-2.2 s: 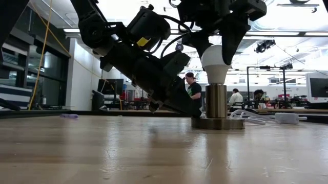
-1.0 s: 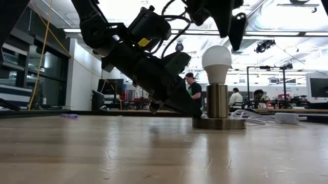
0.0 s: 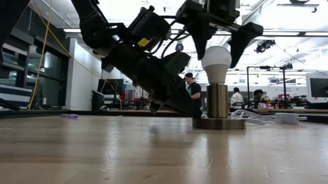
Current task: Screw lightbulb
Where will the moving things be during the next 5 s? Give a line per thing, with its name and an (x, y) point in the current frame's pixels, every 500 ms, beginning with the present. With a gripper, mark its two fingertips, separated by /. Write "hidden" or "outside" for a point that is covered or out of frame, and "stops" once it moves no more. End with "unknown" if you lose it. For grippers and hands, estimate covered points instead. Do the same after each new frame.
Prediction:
white light bulb: (216, 67) (218, 67) (218, 67) (219, 65) (219, 64) (218, 64) (217, 64) (217, 64) (218, 64) (221, 64) (225, 62)
robot's right gripper: (203, 61)/(231, 67) (202, 62)/(227, 68) (210, 61)/(220, 67) (227, 56)/(209, 63) (226, 58)/(208, 63) (227, 57)/(208, 63) (228, 52)/(202, 60) (226, 19)/(217, 42) (208, 42)/(232, 51) (200, 54)/(229, 64) (211, 57)/(238, 64)

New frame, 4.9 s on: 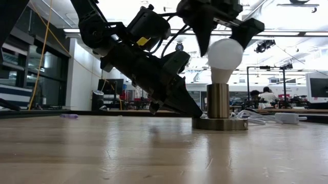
white light bulb: (224, 62) (230, 62) (232, 62) (241, 43) (244, 34) (232, 49) (211, 67) (189, 84) (162, 97) (137, 107) (119, 109)
robot's left gripper: (200, 119)/(200, 119) (200, 119)/(200, 119) (200, 118)/(200, 118) (195, 99)/(195, 99) (158, 18)/(158, 18) (125, 23)/(125, 23) (123, 33)/(123, 33) (110, 37)/(110, 37) (112, 48)/(112, 48) (112, 56)/(112, 56) (92, 30)/(92, 30)
robot's right gripper: (205, 56)/(232, 64) (216, 62)/(244, 69) (216, 69)/(237, 74) (230, 49)/(244, 56) (244, 26)/(246, 33) (204, 59)/(210, 69) (198, 92)/(201, 97) (185, 80)/(189, 87) (183, 74)/(188, 83) (186, 77)/(191, 86) (221, 35)/(221, 50)

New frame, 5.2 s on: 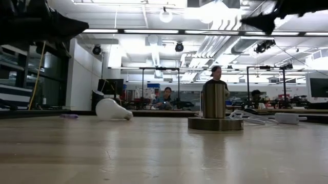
white light bulb: (112, 109) (112, 110) (113, 110) (119, 110) (128, 110) (135, 110) (151, 110) (168, 111) (175, 111) (173, 111) (164, 111)
robot's left gripper: (89, 24)/(89, 24) (90, 62)/(90, 62) (90, 70)/(90, 70) (90, 70)/(90, 70) (90, 70)/(90, 70) (90, 70)/(90, 70) (87, 52)/(87, 52) stops
robot's right gripper: (239, 6)/(235, 25) outside (263, 8)/(251, 28) (265, 35)/(251, 53) stops

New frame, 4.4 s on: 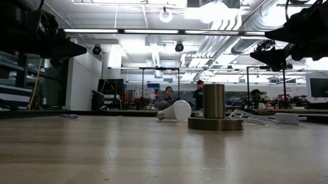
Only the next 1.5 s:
white light bulb: (175, 111) (166, 111) (157, 111) (148, 110)

